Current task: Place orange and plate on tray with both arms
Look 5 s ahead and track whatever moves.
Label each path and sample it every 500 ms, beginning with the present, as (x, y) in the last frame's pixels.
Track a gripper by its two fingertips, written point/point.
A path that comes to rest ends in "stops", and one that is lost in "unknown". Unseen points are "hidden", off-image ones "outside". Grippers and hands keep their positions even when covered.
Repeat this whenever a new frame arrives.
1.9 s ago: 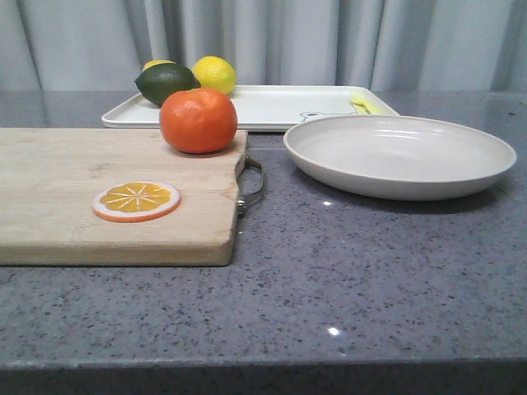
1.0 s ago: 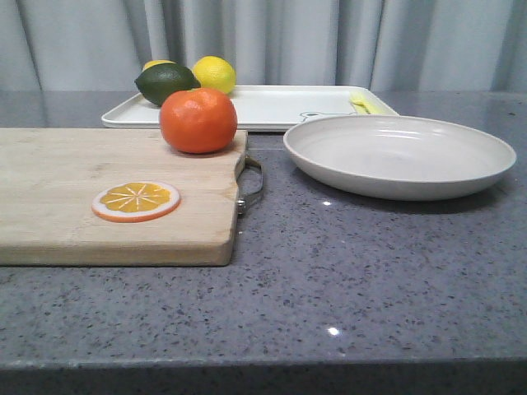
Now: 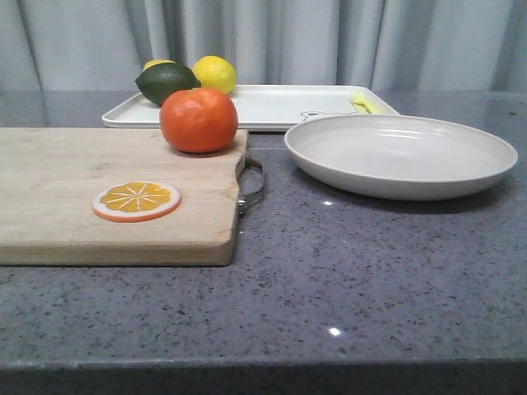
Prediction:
whole orange: (198, 121) (198, 121) (198, 121) (198, 121) (198, 121) (198, 121) (199, 121) (222, 101) (275, 52) (340, 79) (383, 136)
robot's left gripper: outside outside outside outside outside (179, 57)/(224, 49) (198, 112)/(241, 113) (201, 124)/(236, 127) (234, 78)/(267, 78) (366, 73)/(411, 74) (385, 137)/(428, 143)

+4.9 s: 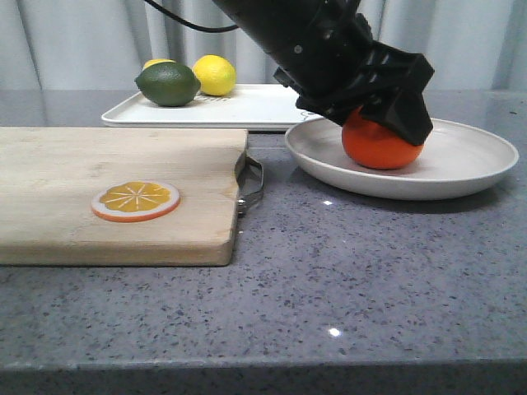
robot's left gripper: (384, 136)/(427, 143) (383, 137)/(433, 145) (381, 63)/(447, 65) outside outside outside outside outside stops
robot's right gripper: outside outside outside outside outside outside outside outside (513, 106)/outside (480, 125)/outside (471, 155)/(525, 169)

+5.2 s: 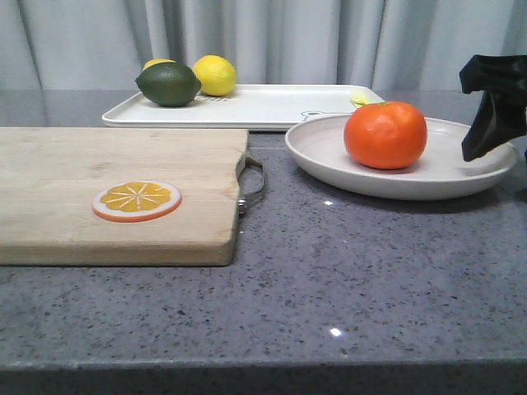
whole orange: (385, 136) (381, 145) (366, 111) (334, 2) (288, 19) (282, 51) (275, 82) (274, 89) stops
round white plate: (400, 156) (400, 166) (384, 130) (344, 14) (297, 41) (290, 68) (283, 96) (282, 101) stops
robot's right gripper: (472, 156)/(525, 169) (494, 159)/(501, 161) (486, 141)/(490, 143) outside/(440, 0) (368, 35)/(370, 37) (347, 81)/(350, 82) (344, 93)/(347, 94) (344, 93)/(347, 94) (335, 72)/(361, 82) outside outside

